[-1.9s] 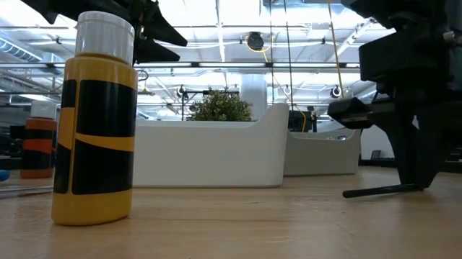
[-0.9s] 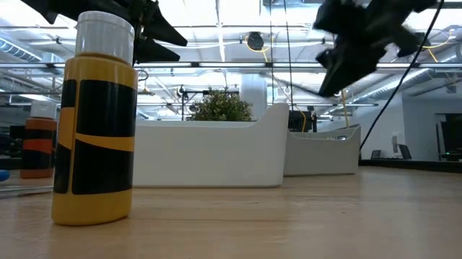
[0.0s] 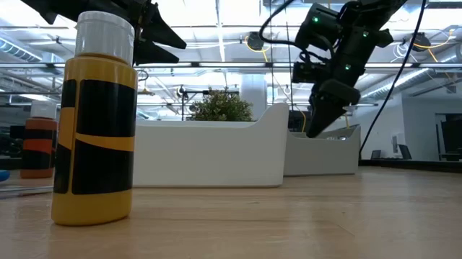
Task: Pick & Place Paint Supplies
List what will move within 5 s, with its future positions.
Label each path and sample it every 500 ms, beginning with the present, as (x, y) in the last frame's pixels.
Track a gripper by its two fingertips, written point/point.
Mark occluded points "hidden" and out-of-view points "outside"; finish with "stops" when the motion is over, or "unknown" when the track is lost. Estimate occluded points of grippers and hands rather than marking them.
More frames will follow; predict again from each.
black paintbrush with orange tip: hidden hidden hidden hidden hidden (430, 114) (398, 177) (392, 192) (393, 192) stops
black paintbrush with orange tip: hidden hidden hidden hidden hidden (406, 186) (378, 182) (362, 179) (353, 177) stops
robot's right gripper: (307, 139)/(307, 138) (316, 95)/(310, 101) outside outside outside (428, 161)/(425, 160) (357, 106)/(340, 110) (407, 181)/(381, 176) (451, 204)/(415, 199) outside/(434, 192) outside

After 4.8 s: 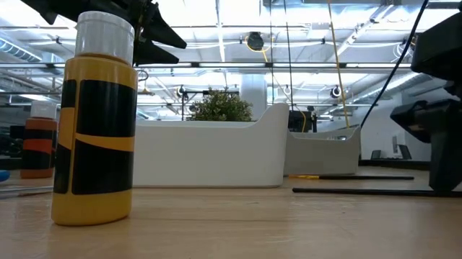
black paintbrush with orange tip: (393, 192) (401, 195) (389, 149) (377, 101) (414, 172) (420, 186) (421, 186) (405, 179) (400, 146) (348, 77) (325, 101)
robot's right gripper: outside/(446, 221) outside outside (399, 79)/(399, 79) (361, 88)/(361, 88) (435, 174)/(407, 168) (460, 202)/(439, 198) outside (423, 149)/(423, 149) (375, 84)/(375, 84) (318, 110)/(318, 110)

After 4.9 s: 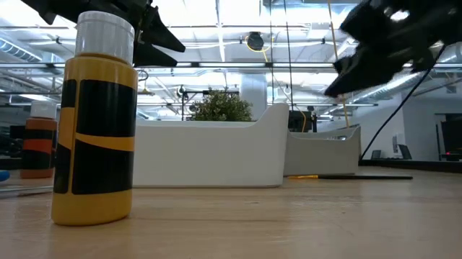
black paintbrush with orange tip: (325, 94) (326, 131) hidden hidden hidden hidden hidden hidden hidden hidden hidden
black paintbrush with orange tip: (350, 177) (350, 177) (350, 177) (350, 177) (350, 177) (354, 178) (354, 178) (348, 178) (342, 178) (335, 178) (328, 179)
gray plastic caddy: (315, 153) (315, 153) (315, 153) (315, 153) (314, 152) (308, 146) (303, 144) (303, 146) (303, 149) (305, 150) (308, 150)
robot's right gripper: (323, 97)/(323, 97) (320, 131)/(320, 131) (315, 118)/(312, 119) (307, 135)/(299, 135) (317, 178)/(311, 174) (333, 192)/(329, 190) (329, 188)/(328, 188) (321, 180)/(321, 180) (321, 125)/(320, 125) (326, 85)/(324, 86) (307, 169)/(288, 162)

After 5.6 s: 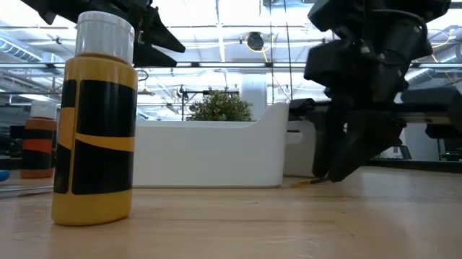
black paintbrush with orange tip: (319, 181) (337, 181) (353, 183) (365, 184) (366, 184) (366, 184) (367, 184) (371, 185) (399, 187) (439, 190) (455, 191)
gray plastic caddy: (312, 150) (323, 150) (323, 150) (322, 150) (315, 150) (308, 150) stops
robot's right gripper: (333, 203)/(323, 199) (315, 102)/(314, 102) (401, 157)/(401, 157) (389, 173)/(389, 173) (360, 174)/(360, 174) (354, 177)/(354, 177) (371, 168)/(371, 168) (354, 166)/(354, 166) (379, 180)/(379, 180) (393, 106)/(386, 109) outside/(443, 220)

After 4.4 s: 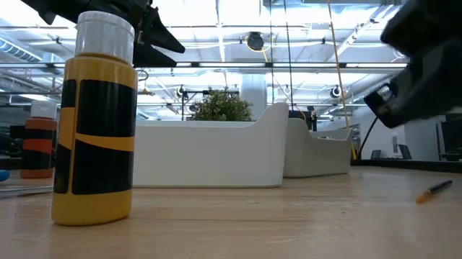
black paintbrush with orange tip: (435, 190) (452, 191) hidden (459, 202) (434, 127) (374, 61) hidden hidden hidden hidden hidden
robot's left gripper: (179, 63)/(186, 49) (179, 63)/(186, 49) (179, 63)/(186, 48) (179, 63)/(186, 48) (179, 63)/(186, 48) (179, 62)/(186, 48) (179, 63)/(186, 48) (172, 68)/(179, 55) (85, 92)/(90, 77) (41, 114)/(54, 106) (40, 124)/(49, 122)
robot's right gripper: (388, 125)/(387, 126) outside/(424, 194) outside outside (405, 128)/(404, 128) (308, 22)/(308, 22) (272, 105)/(272, 105) (280, 93)/(277, 96) (287, 78)/(280, 82) (284, 73)/(277, 77) (284, 73)/(277, 77)

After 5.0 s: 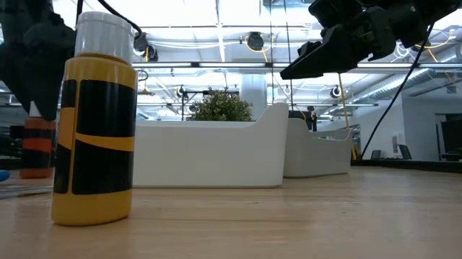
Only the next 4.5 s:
red paint bottle: (38, 142) (118, 88) (193, 65) (215, 115) (223, 135) (226, 139) stops
robot's left gripper: (40, 124)/(49, 122) (106, 75)/(112, 69) (191, 54)/(196, 49) (215, 101)/(220, 100) (223, 122)/(227, 121) (227, 125)/(236, 123) (216, 67)/(225, 54) outside (158, 32)/outside (146, 62)/(87, 22)

